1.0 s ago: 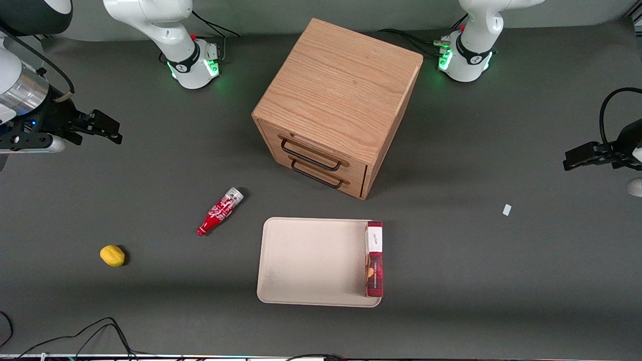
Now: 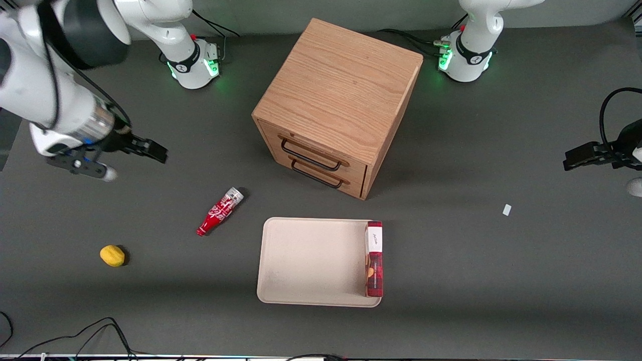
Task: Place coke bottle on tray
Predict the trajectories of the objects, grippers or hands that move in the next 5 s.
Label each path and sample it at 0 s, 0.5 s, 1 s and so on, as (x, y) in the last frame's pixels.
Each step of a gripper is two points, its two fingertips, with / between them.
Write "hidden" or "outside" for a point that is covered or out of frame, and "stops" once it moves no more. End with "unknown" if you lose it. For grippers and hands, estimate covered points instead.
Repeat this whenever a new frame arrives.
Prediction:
red coke bottle: (221, 211) (221, 211) (221, 211) (221, 211) (222, 212) (220, 216) (211, 221) (207, 232) (225, 244) (253, 257) (270, 262)
gripper: (134, 151)/(166, 160) (180, 180)/(203, 198) (205, 201)/(222, 220) (215, 204)/(232, 222) (219, 207)/(230, 218) (219, 211)/(229, 221) (205, 217)/(218, 226) (199, 223)/(217, 228) (232, 252)/(251, 249) (254, 260)/(271, 258) (267, 258)/(282, 258)

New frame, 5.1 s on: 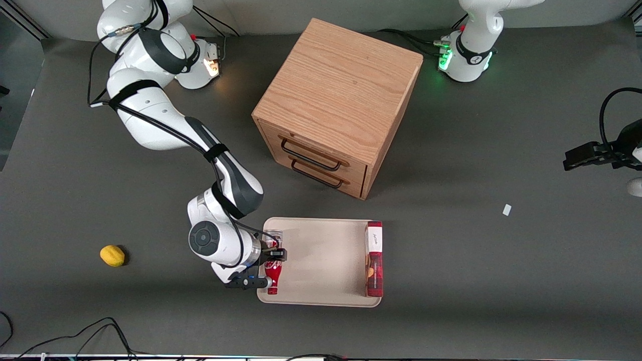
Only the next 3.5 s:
gripper: (268, 259)/(284, 259) (269, 262)/(284, 262) (264, 263)/(286, 263) (258, 267)/(284, 267) (223, 269)/(253, 267) (178, 238)/(209, 237) (137, 179)/(170, 181) (102, 132)/(136, 134)

